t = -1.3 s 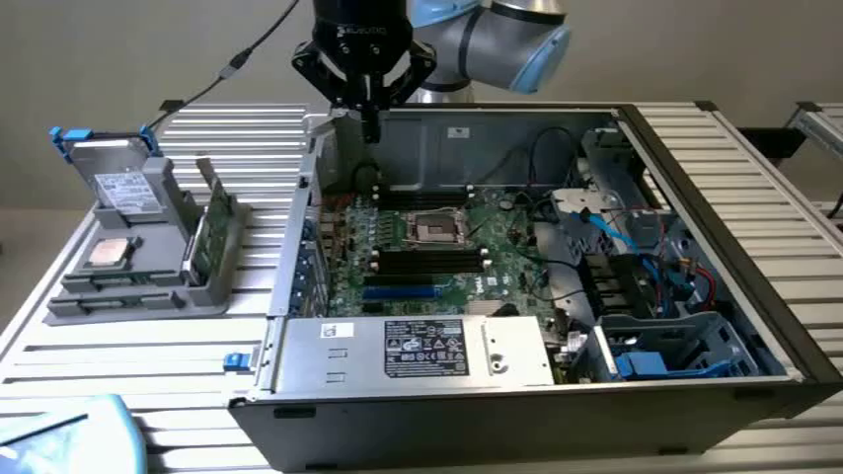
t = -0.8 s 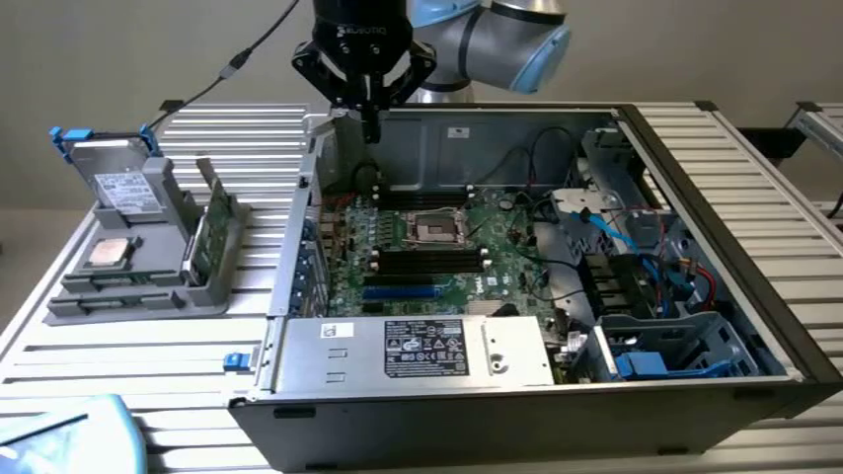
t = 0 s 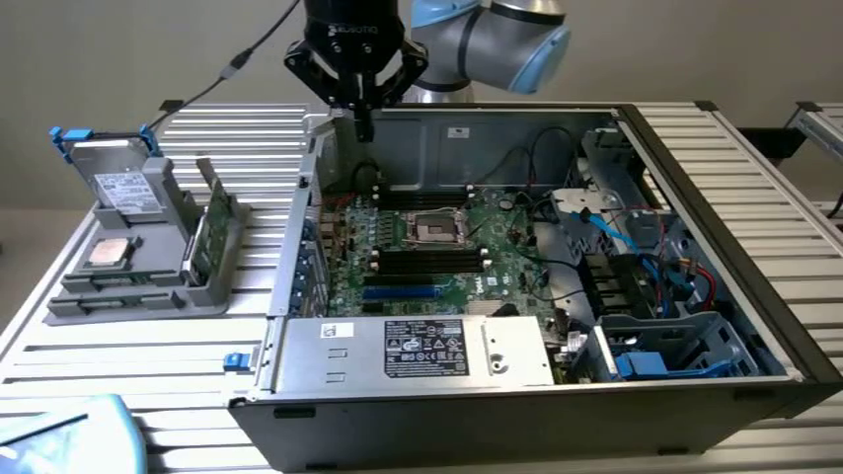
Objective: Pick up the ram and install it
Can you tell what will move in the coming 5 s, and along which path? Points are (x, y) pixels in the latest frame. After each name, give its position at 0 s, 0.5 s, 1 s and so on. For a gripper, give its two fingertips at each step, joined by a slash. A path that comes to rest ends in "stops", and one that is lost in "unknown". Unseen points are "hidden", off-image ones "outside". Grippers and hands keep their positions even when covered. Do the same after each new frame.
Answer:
gripper: (369, 135)/(369, 135) (349, 133)/(348, 133) (328, 133)/(327, 133) (307, 134)/(306, 134) (287, 134)/(286, 134) (266, 134)/(265, 134) (243, 135)/(242, 135) (218, 134)/(218, 134) (200, 137)/(200, 137) (190, 139)/(189, 139) (186, 141)/(185, 141)

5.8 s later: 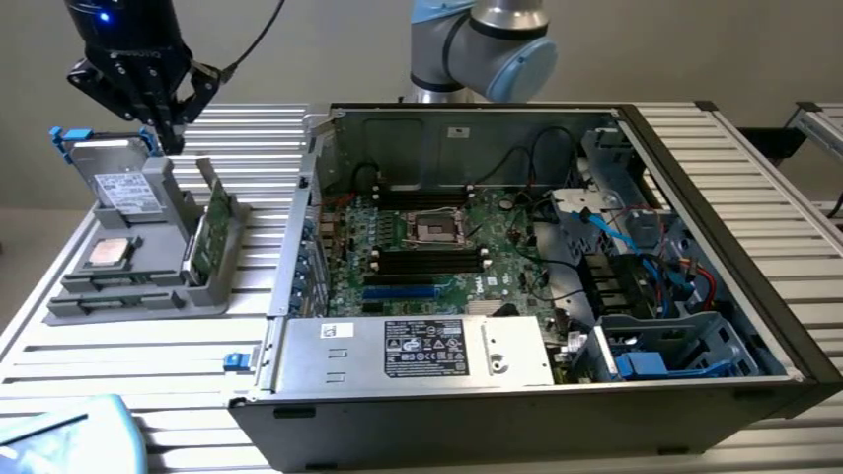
gripper: (176, 147)/(176, 147) (169, 151)/(168, 151) (160, 155)/(160, 155) (151, 160)/(150, 160) (135, 163)/(134, 163) (115, 165)/(114, 165) (93, 167)/(92, 167) (80, 172)/(79, 172) (76, 177)/(75, 177) (70, 184)/(70, 184) (75, 186)/(75, 186)

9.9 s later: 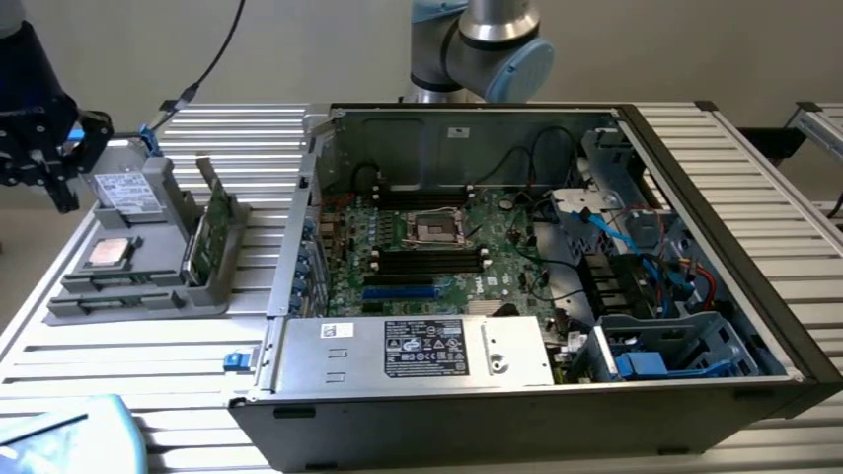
gripper: (68, 203)/(67, 203) (68, 206)/(67, 206) (68, 208)/(67, 208) (70, 210)/(69, 210) (76, 212)/(76, 212) (78, 214)/(78, 214) (80, 216)/(80, 216) (83, 218)/(82, 218) (86, 220)/(85, 220) stops

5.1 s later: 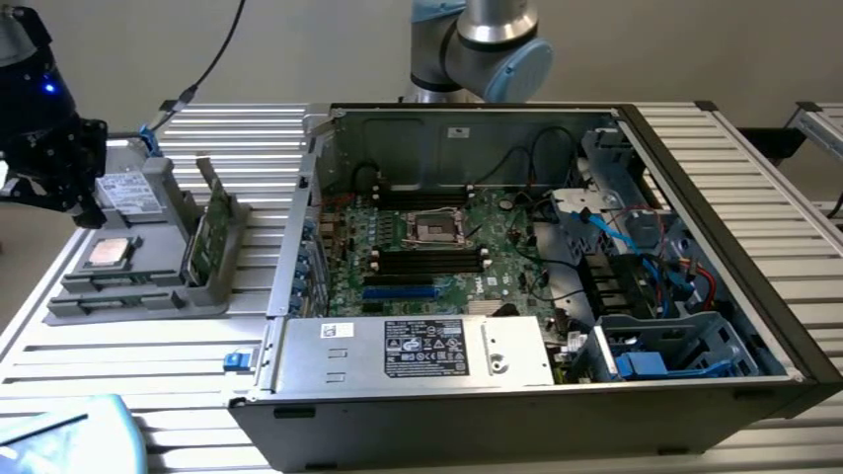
gripper: (92, 222)/(92, 222) (96, 220)/(95, 221) (94, 220)/(94, 220) (90, 220)/(89, 221) (87, 221)/(87, 221) (88, 219)/(86, 223) (91, 215)/(82, 228) (89, 218)/(78, 236) (89, 227)/(77, 245) (90, 236)/(79, 255) (92, 243)/(83, 262)

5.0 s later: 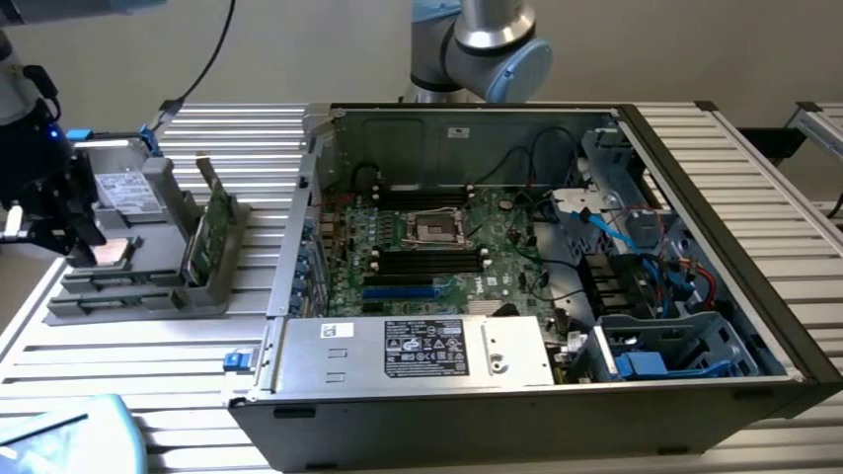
gripper: (92, 243)/(83, 262) (96, 249)/(88, 267) (99, 254)/(92, 273) (103, 260)/(96, 278) (106, 265)/(100, 283) (107, 270)/(101, 288) (109, 275)/(104, 293) (110, 284)/(105, 302) (114, 287)/(110, 306) (118, 290)/(114, 308) (123, 293)/(119, 311)

